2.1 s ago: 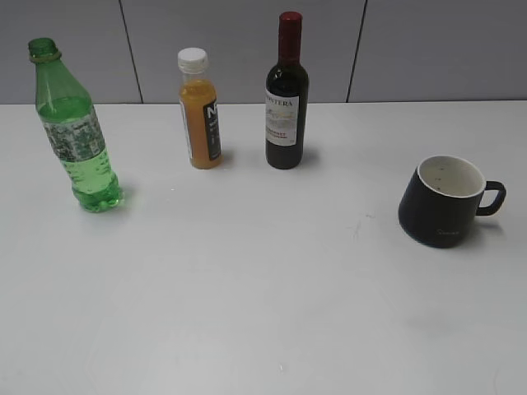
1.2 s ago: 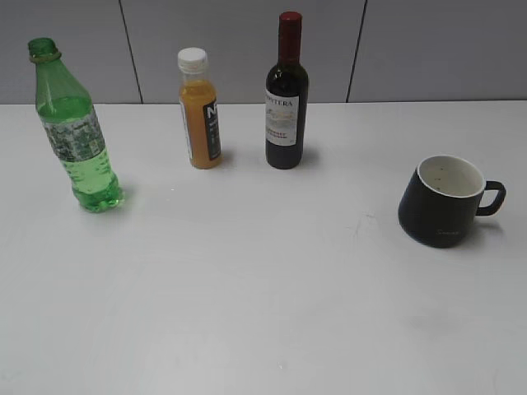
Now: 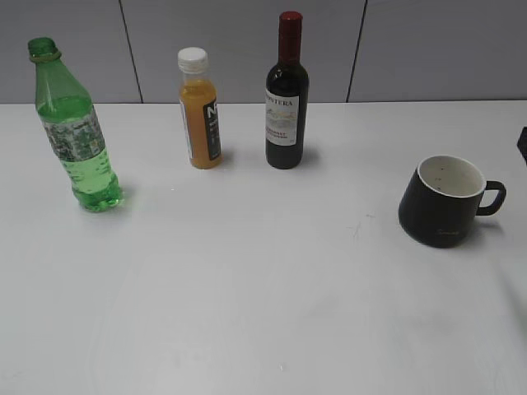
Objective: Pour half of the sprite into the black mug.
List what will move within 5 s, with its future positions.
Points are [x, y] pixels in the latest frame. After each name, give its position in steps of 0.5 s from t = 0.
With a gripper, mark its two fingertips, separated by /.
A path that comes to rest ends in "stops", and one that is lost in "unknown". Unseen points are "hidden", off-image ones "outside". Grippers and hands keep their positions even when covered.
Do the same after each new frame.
black mug: [445, 201] [445, 201] [445, 201] [445, 201] [445, 201] [445, 200] [444, 199] [442, 199] [437, 198] [420, 194] [402, 191]
robot's right gripper: outside [512, 178]/outside [517, 227]/outside [518, 212]/outside [496, 206]/outside [488, 198]/outside [480, 192]/[518, 190] [473, 189]/[508, 187] [479, 187]/[493, 186] [482, 187]/[485, 186] [455, 168]/[458, 167]

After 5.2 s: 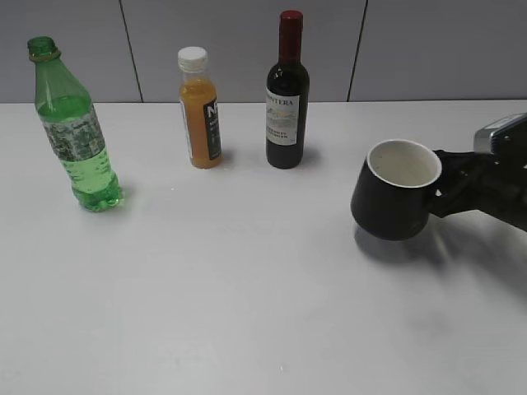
black mug: [397, 189] [322, 194] [249, 200] [232, 215] [230, 230] [230, 234] [231, 236] [232, 232] stops
robot's right gripper: [426, 162]/[428, 161] [322, 132]/[323, 131] [242, 159]/[243, 157] [219, 179]/[219, 177] [219, 190]/[220, 188] [219, 196]/[220, 193] [224, 194]/[226, 188] [240, 194]/[242, 184] [274, 190]/[276, 180] [302, 170]/[305, 162] [333, 126]/[354, 118]

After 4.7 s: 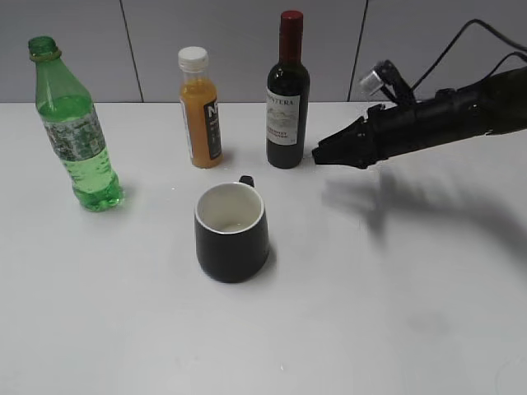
robot's right gripper: [315, 161]/[320, 155] [361, 99]/[391, 89] [482, 61]/outside [484, 76]/outside outside outside outside outside stops

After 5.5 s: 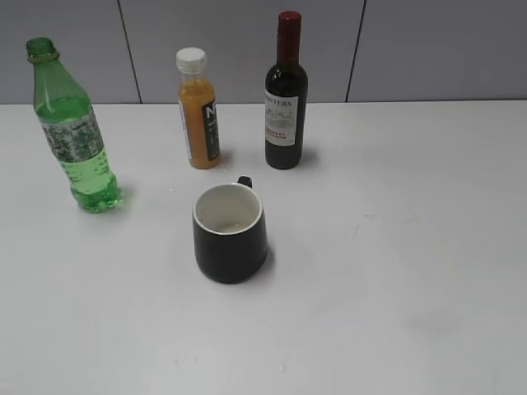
green Sprite bottle: [74, 130] [74, 130] [74, 130] [74, 130] [73, 130] [74, 129] [76, 127] [79, 124] [82, 124] [76, 132] [81, 146]
robot's left gripper: outside outside outside outside [9, 141]/[63, 145] [44, 136]/[92, 140] [66, 125]/[111, 129] [81, 119]/[113, 122] [81, 117]/[113, 122] [68, 114]/[107, 131] [81, 130]/[116, 157]

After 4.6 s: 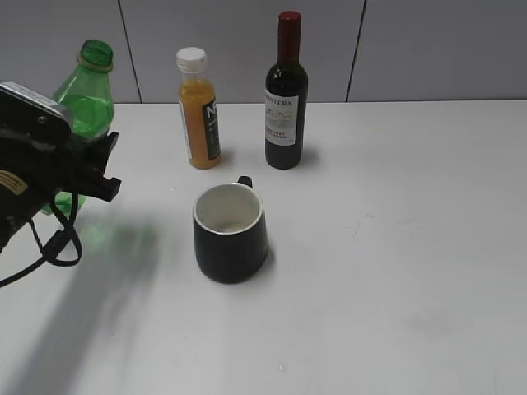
green Sprite bottle: [75, 133] [83, 149] [87, 156] [83, 155] [83, 153] [82, 152] [84, 140] [81, 133] [82, 135] [86, 142] [76, 129]
robot's left gripper: [69, 118]/[108, 137] [86, 131]/[120, 160] [86, 130]/[112, 164] [80, 131]/[104, 166] [81, 125]/[100, 162] [82, 125]/[97, 161] [86, 108]/[97, 145] [82, 97]/[90, 135] [82, 99]/[92, 136] [92, 113]/[101, 150] [78, 108]/[108, 140]

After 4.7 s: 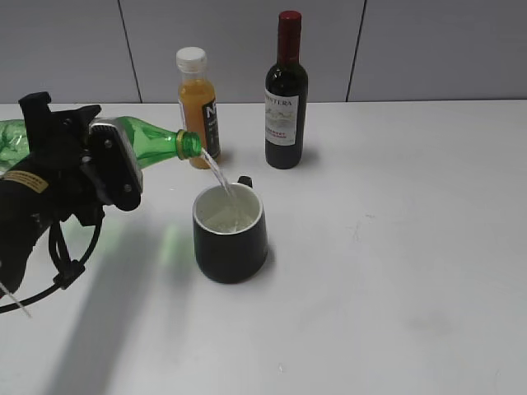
green Sprite bottle: [86, 143] [68, 117] [53, 113] [61, 114] [86, 119] [89, 120] [85, 121] stops
robot's left gripper: [90, 113]/[105, 150] [49, 106]/[93, 124] [36, 113]/[78, 110] [64, 114]/[98, 118] [87, 105]/[118, 110] [89, 111]/[122, 117] [65, 122]/[113, 131] [16, 130]/[71, 139] outside/[26, 134] outside outside

